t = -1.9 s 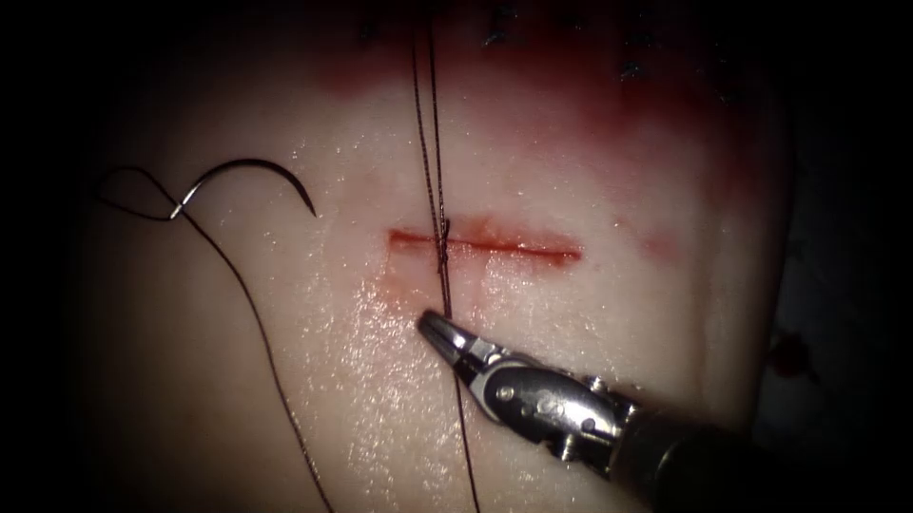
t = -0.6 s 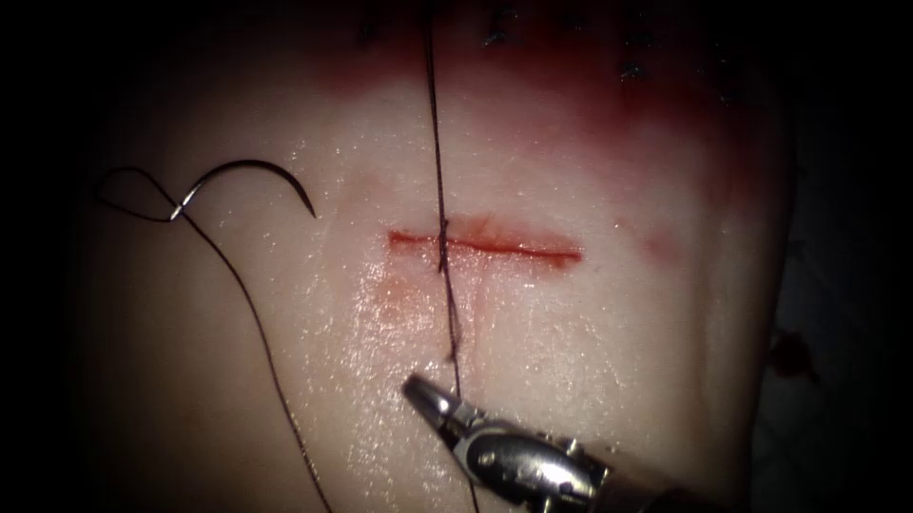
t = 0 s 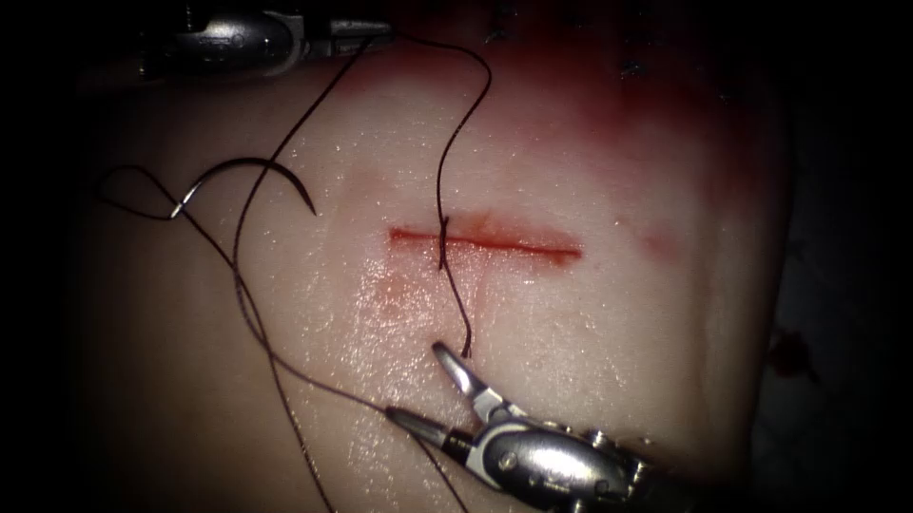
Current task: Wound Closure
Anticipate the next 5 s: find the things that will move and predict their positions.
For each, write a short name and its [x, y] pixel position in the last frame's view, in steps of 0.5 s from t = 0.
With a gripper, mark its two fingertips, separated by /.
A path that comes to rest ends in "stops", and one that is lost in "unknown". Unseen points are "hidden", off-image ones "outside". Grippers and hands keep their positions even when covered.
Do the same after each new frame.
black suture thread: [314, 264] [292, 321] [300, 321] [300, 325] [300, 325] [294, 325] [302, 316] [302, 314] [299, 318] [296, 327] [294, 336]
left gripper: [391, 27]/[389, 37] [375, 174]/[374, 184] [388, 261]/[387, 271] [394, 278]/[394, 289] [395, 255]/[395, 265] [422, 240]/[422, 250] [438, 214]/[438, 225] [439, 213]/[439, 225] [433, 225]/[433, 236] [423, 250]/[423, 261] [413, 275]/[413, 286]
right gripper: [437, 343]/[388, 412] [464, 299]/[447, 342] [449, 256]/[445, 265] [407, 174]/[401, 185] [368, 170]/[364, 182] [390, 223]/[399, 245] [395, 247]/[437, 310] [406, 294]/[459, 346] [416, 323]/[470, 360] [429, 328]/[465, 352] [443, 333]/[460, 344]

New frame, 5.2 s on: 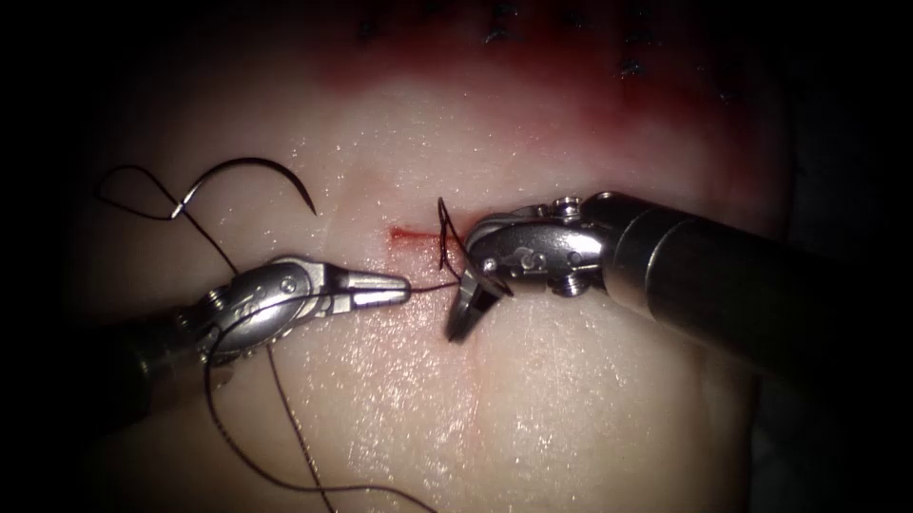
black suture thread: [292, 339] [299, 336] [302, 335] [302, 335] [302, 334] [300, 332] [300, 330] [300, 329] [300, 328] [288, 324] [279, 315]
short black suture tail: [462, 325] [464, 284] [465, 239] [463, 208] [459, 207] [454, 203] [453, 194] [459, 177] [465, 160] stops
left gripper: [409, 285]/[409, 296] [398, 387]/[397, 399] [389, 473]/[387, 481] [385, 509]/[382, 511] outside outside outside outside [367, 510]/[362, 511] [372, 386]/[368, 396] [375, 262]/[371, 278]
right gripper: [448, 335]/[458, 341] [449, 286]/[459, 292] [452, 235]/[462, 243] [454, 203]/[463, 211] [446, 199]/[454, 207] [434, 189]/[441, 199] [428, 173]/[437, 192] [431, 145]/[447, 187] [434, 117]/[456, 182] [400, 169]/[411, 205] [363, 217]/[366, 230]

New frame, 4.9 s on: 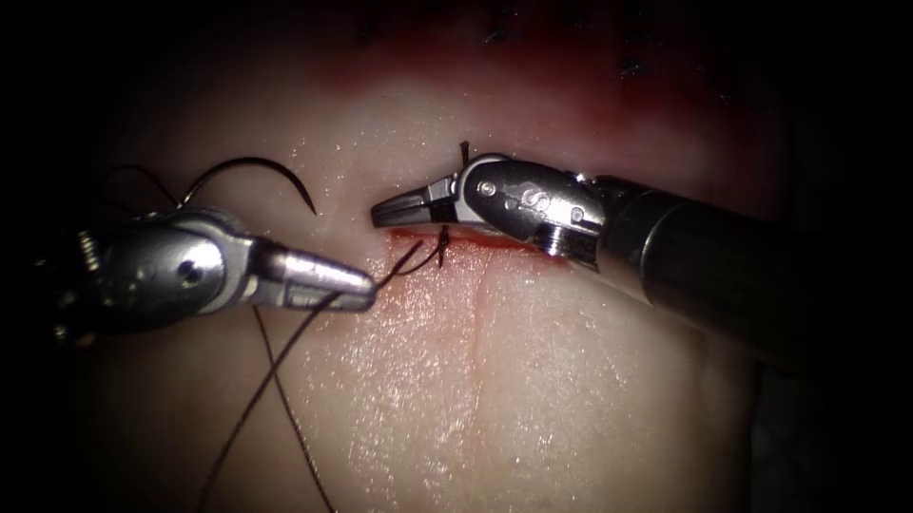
black suture thread: [278, 321] [282, 292] [285, 285] [285, 299] [295, 307] stops
left gripper: [377, 286]/[372, 302] [371, 162]/[367, 180] [362, 143]/[359, 157] [375, 192]/[372, 204] [432, 224]/[429, 236] [442, 242]/[439, 254] [442, 239]/[439, 251] [450, 233]/[448, 245] stops
right gripper: [372, 211]/[375, 224] [327, 242]/[330, 256] [322, 265]/[327, 281] [369, 235]/[372, 252] [409, 177]/[397, 225] [437, 145]/[405, 210] [458, 152]/[416, 203] [470, 160]/[425, 195] [479, 159]/[432, 181] [475, 147]/[428, 164] [453, 153]/[428, 164]

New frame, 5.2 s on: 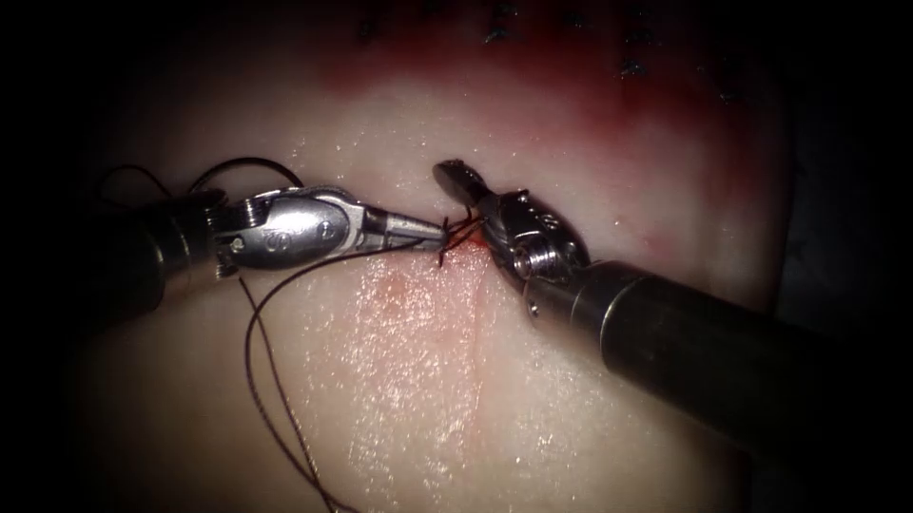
black suture thread: [300, 311] [308, 285] [315, 261] [321, 249] [321, 249] [321, 249] [315, 257] [308, 266] [301, 276] [288, 278] [290, 278]
short black suture tail: [465, 181] [455, 216] [446, 248] [444, 264] [447, 268] [449, 271] [452, 279] [455, 288] [459, 297] stops
left gripper: [448, 232]/[445, 244] [415, 141]/[413, 152] [388, 68]/[387, 78] outside outside outside outside outside [362, 29]/[362, 46] [344, 59]/[346, 79] [352, 66]/[355, 87]
right gripper: [447, 162]/[435, 170] [440, 200]/[430, 209] [435, 234]/[426, 245] [435, 251]/[426, 263] [439, 254]/[429, 264] [443, 256]/[433, 266] [448, 239]/[429, 261] [454, 217]/[424, 254] [460, 195]/[419, 247] [452, 194]/[408, 249] [427, 188]/[388, 249]

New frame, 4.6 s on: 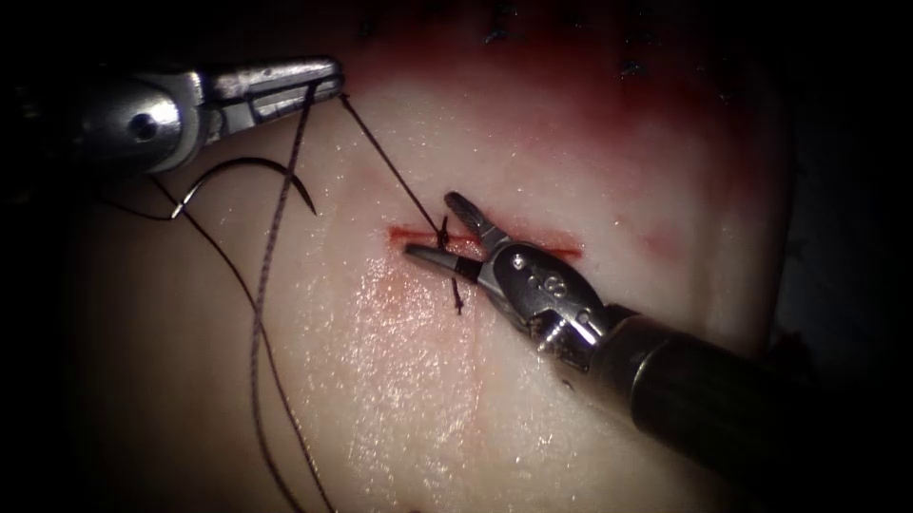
black suture thread: [285, 278] [291, 278] [291, 278] [291, 278] [292, 308] [314, 358] [319, 365] [307, 349] stops
left gripper: [340, 67]/[342, 87] [355, 66]/[358, 87] [359, 66]/[362, 88] [356, 66]/[359, 87] [357, 159]/[360, 179] [452, 340]/[453, 356] [466, 388]/[465, 421] [378, 350]/[377, 408] [247, 337]/[252, 402] [161, 252]/[181, 322] [461, 259]/[470, 325]
right gripper: [449, 195]/[405, 249] [421, 187]/[384, 249] [397, 171]/[359, 231] [378, 181]/[364, 206] [486, 177]/[462, 221] [598, 174]/[561, 238] [618, 179]/[580, 242] [615, 185]/[576, 249] [611, 190]/[573, 253] [598, 192]/[560, 255] [603, 195]/[565, 259]

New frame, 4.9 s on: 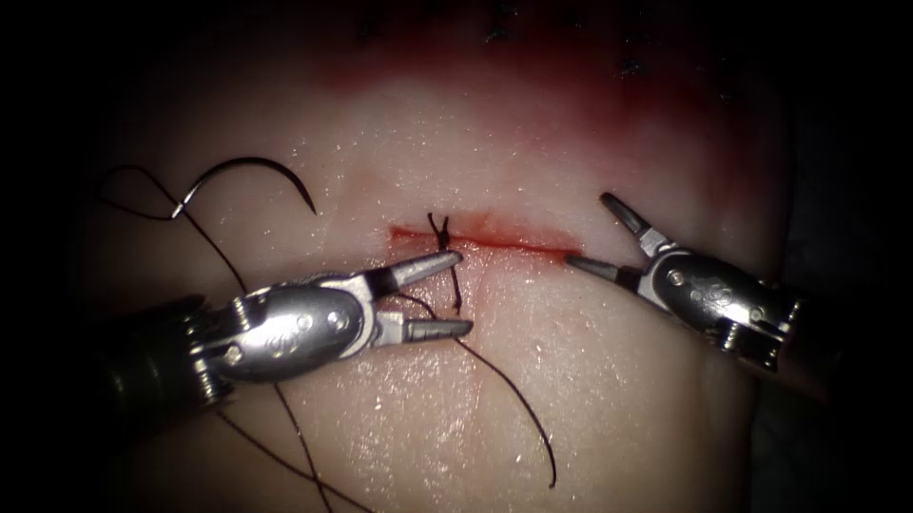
short black suture tail: [456, 298] [456, 298] [458, 299] [447, 292] [434, 284] [432, 282] [433, 283] [434, 285] [418, 284] [290, 269] [178, 270]
left gripper: [462, 256]/[472, 326] [456, 268]/[463, 321] [460, 285]/[463, 314] [451, 286]/[451, 300] [435, 276]/[435, 289] [432, 274]/[432, 286] [433, 276]/[435, 288] [435, 282]/[437, 293] [421, 286]/[422, 297] [292, 273]/[292, 286] [179, 271]/[179, 284]
right gripper: [603, 195]/[565, 259] [602, 195]/[564, 259] [600, 194]/[563, 258] [553, 217]/[523, 286] [478, 230]/[459, 300] [425, 219]/[414, 288] [394, 217]/[389, 274] [376, 234]/[374, 262] [388, 229]/[381, 269] [492, 223]/[469, 291] [579, 233]/[547, 302]

